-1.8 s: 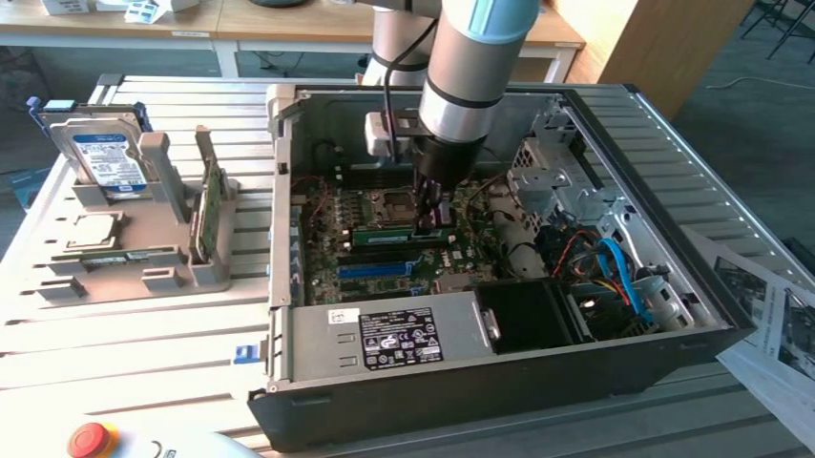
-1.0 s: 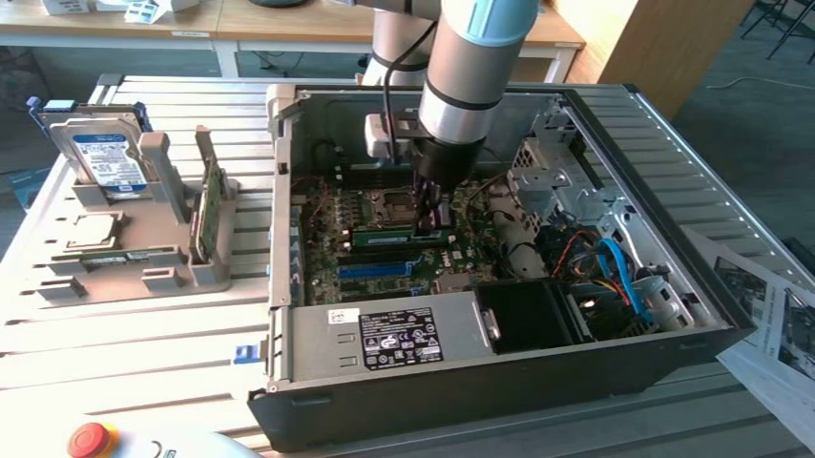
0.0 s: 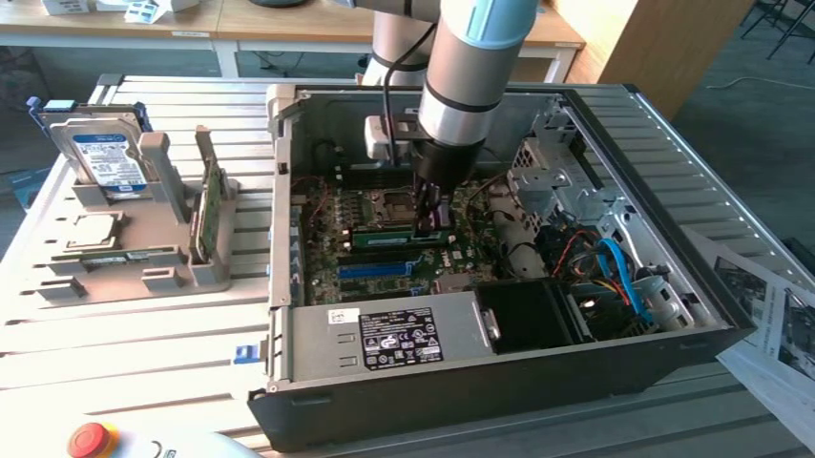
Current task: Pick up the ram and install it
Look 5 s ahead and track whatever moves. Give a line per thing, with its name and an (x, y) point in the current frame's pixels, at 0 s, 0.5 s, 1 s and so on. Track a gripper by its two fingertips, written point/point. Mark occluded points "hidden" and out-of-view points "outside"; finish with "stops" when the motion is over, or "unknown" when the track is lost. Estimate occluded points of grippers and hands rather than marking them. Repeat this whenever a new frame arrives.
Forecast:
gripper: (418, 234)/(419, 235) (418, 235)/(419, 236) (418, 235)/(418, 236) (418, 235)/(418, 236) (418, 235)/(418, 236) (417, 230)/(419, 241) (417, 227)/(420, 243) (417, 227)/(420, 243) (417, 224)/(421, 240) (418, 219)/(422, 236) (420, 212)/(423, 229)

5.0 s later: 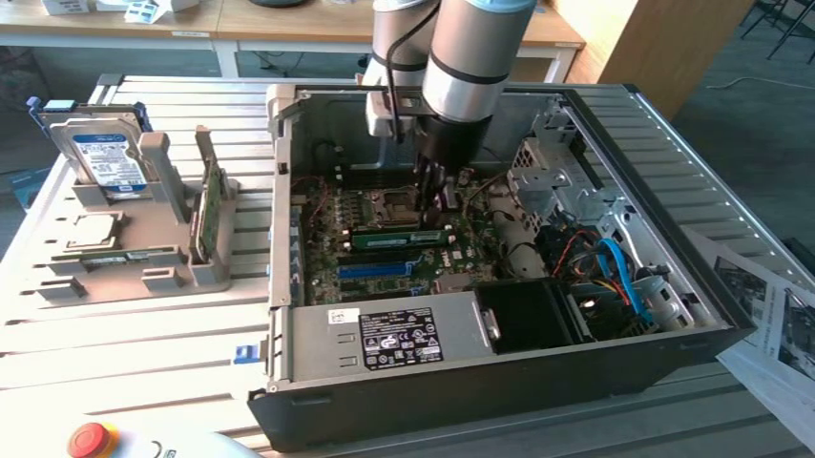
gripper: (420, 212)/(423, 229) (421, 204)/(425, 220) (423, 196)/(427, 212) (425, 187)/(429, 203) (427, 177)/(432, 194) (429, 170)/(434, 186) (431, 163)/(435, 179) (432, 158)/(436, 175) stops

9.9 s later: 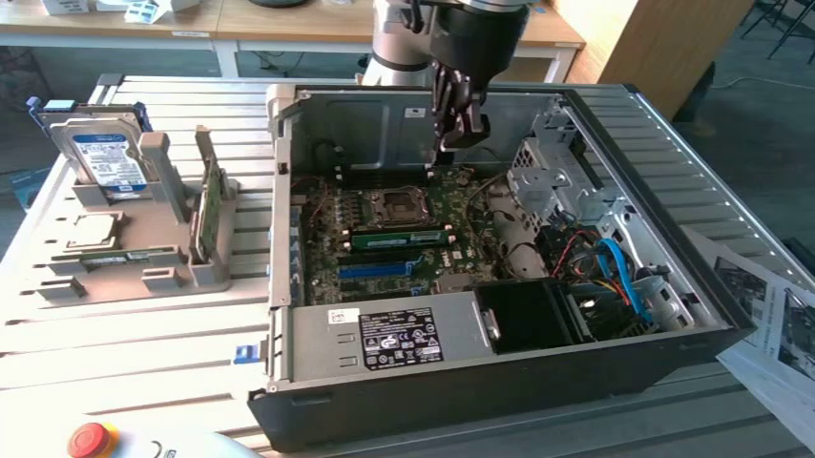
gripper: (440, 162)/(440, 163) (445, 162)/(445, 163) (452, 162)/(452, 163) (453, 162)/(453, 162) (453, 162)/(453, 162) (453, 163)/(453, 163) (452, 168)/(452, 168) (450, 174)/(450, 174) (449, 179)/(449, 180) (447, 185)/(447, 185) (446, 190)/(446, 190)

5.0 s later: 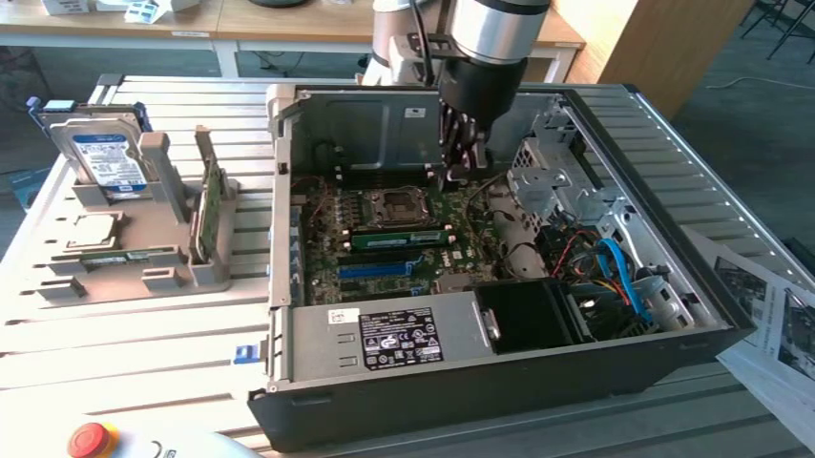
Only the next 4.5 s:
gripper: (446, 190)/(446, 190) (444, 195)/(445, 196) (443, 201)/(443, 201) (442, 206)/(442, 206) (441, 210)/(441, 210) (440, 214)/(440, 214) (439, 218)/(439, 219) (438, 222)/(438, 223) stops

